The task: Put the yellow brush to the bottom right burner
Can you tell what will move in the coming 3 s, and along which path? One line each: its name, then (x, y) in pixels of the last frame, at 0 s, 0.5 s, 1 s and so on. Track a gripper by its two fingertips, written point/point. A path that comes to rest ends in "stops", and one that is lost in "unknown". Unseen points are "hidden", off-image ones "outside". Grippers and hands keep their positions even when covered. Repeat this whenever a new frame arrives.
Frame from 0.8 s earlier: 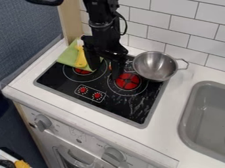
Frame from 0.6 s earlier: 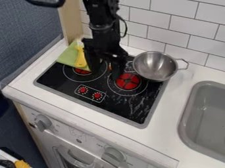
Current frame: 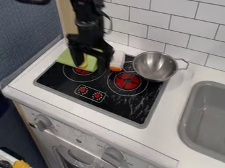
black robot gripper: (78, 66)/(102, 73) (80, 52)/(103, 55) (73, 47)/(95, 49) (68, 52)/(90, 53) (73, 55)/(87, 56) (74, 56)/(86, 58) (74, 56)/(86, 58)

